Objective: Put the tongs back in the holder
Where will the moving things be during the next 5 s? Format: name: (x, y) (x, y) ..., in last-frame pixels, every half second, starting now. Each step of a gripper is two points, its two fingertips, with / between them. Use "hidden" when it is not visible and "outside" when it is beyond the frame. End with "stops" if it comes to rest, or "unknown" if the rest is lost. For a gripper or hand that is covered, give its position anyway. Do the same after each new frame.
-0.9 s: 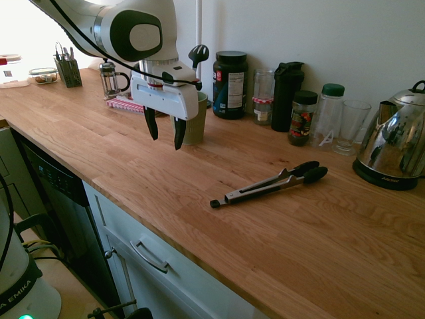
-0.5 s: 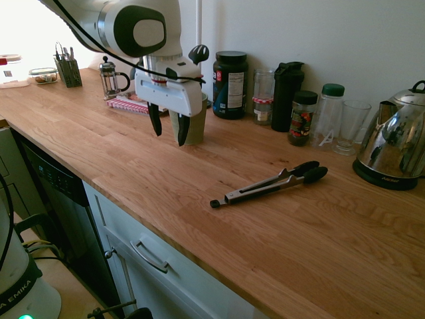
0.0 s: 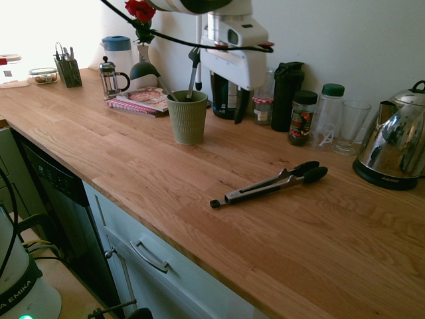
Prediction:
black and silver tongs: (278, 182) (278, 182) (278, 182) (278, 182) (277, 182) (275, 181) (277, 172) (270, 112) (235, 46) (208, 33) (205, 53)
gripper: (238, 120)/(220, 108) (280, 153)/(263, 137) (289, 169)/(273, 152) (289, 175)/(272, 157) (288, 174)/(274, 159) (285, 178)/(276, 169) (284, 172)/(283, 171) (277, 112)/(277, 112) (240, 25)/(240, 25) (207, 23)/(207, 23) (206, 42)/(206, 42)

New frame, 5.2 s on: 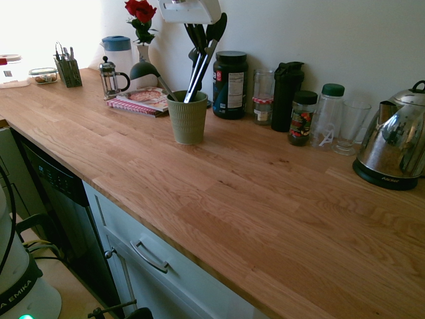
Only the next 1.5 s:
black and silver tongs: (203, 60) (201, 65) (205, 82) (205, 82)
gripper: (204, 51)/(204, 51) (201, 55)/(201, 55) (203, 53)/(198, 52) (186, 57)/(170, 55)

